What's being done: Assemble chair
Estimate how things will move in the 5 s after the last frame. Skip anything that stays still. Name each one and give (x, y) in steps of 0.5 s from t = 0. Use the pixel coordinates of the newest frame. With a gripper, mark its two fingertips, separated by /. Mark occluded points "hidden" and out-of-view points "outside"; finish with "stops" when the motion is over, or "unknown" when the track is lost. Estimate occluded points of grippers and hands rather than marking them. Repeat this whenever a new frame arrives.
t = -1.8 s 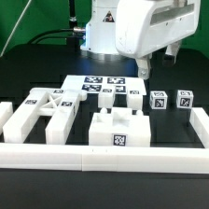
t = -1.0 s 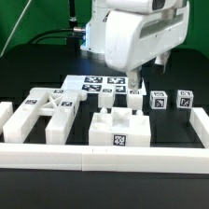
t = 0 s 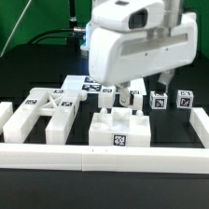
white chair seat: (120, 128) (120, 128) (120, 128) (120, 128) (120, 128) (120, 129) (131, 131) (148, 134) (160, 136) (164, 136) (167, 136)
gripper: (130, 104)/(157, 94) (126, 118)/(161, 111) (123, 119)/(162, 116) (123, 127)/(161, 126) (128, 134)/(164, 133) (145, 133)/(147, 133) (148, 133)/(150, 133) (179, 140)/(181, 140) (193, 139)/(195, 139) (193, 140)/(195, 140) (187, 129)/(200, 128)

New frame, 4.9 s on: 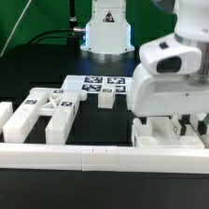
gripper: (186, 134)/(197, 133) (165, 107)/(204, 105) (141, 94)/(179, 92) (135, 94)/(171, 94) (128, 98)/(162, 97) (119, 95)/(151, 94) (116, 93)/(148, 92) (117, 100)/(148, 99) (117, 103)/(148, 103) (121, 104)/(146, 103) (127, 103)/(140, 103)

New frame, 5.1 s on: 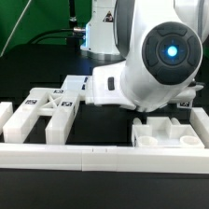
white chair leg: hidden hidden hidden (133, 85) (133, 88) (140, 84) (153, 88) (179, 98) (190, 104) (201, 110) (200, 113)
gripper: (126, 102)/(140, 102) (123, 84)/(138, 82) (122, 85)/(137, 84) (124, 88)/(141, 86) (124, 88)/(140, 87) (130, 79)/(149, 78) (142, 79)/(162, 78) (171, 88)/(191, 88) (193, 91)/outside (196, 99)/outside (189, 102)/(207, 101)

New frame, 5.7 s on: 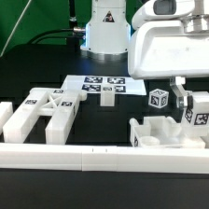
white chair seat: (165, 136) (168, 136) (169, 136) (169, 136) (169, 136) (169, 136) (169, 136) (170, 136) (171, 137) (173, 137) (176, 137)
white chair leg: (198, 118) (198, 120) (198, 121) (198, 121) (198, 121) (198, 121) (198, 121) (198, 121) (200, 121) (202, 121) (204, 122)
gripper: (191, 108)/outside (193, 111)/outside (179, 110)/outside (175, 90)/outside (175, 95)/outside (175, 101)/outside (178, 105)/outside (192, 106)/outside (192, 105)/outside (196, 104)/outside (199, 103)/outside

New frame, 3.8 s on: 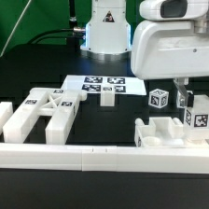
white chair seat: (170, 136) (172, 137) (175, 137) (177, 137) stops
white chair leg: (199, 121) (201, 121) (203, 122) (205, 122) stops
gripper: (192, 105)/outside (196, 105)/outside (198, 103)/outside (195, 103)/outside (183, 103)/outside (181, 106)/outside (187, 108)/outside (189, 109)/outside (199, 108)/outside (199, 107)/outside (201, 105)/outside

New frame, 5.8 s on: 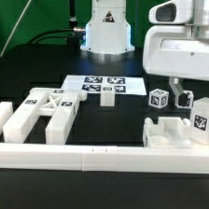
gripper: (187, 106)/outside (180, 112)/outside (186, 112)/outside (192, 113)/outside (202, 112)/outside (201, 111)/outside (200, 110)/outside (200, 109)/outside (188, 106)/outside (185, 108)/outside (185, 110)/outside

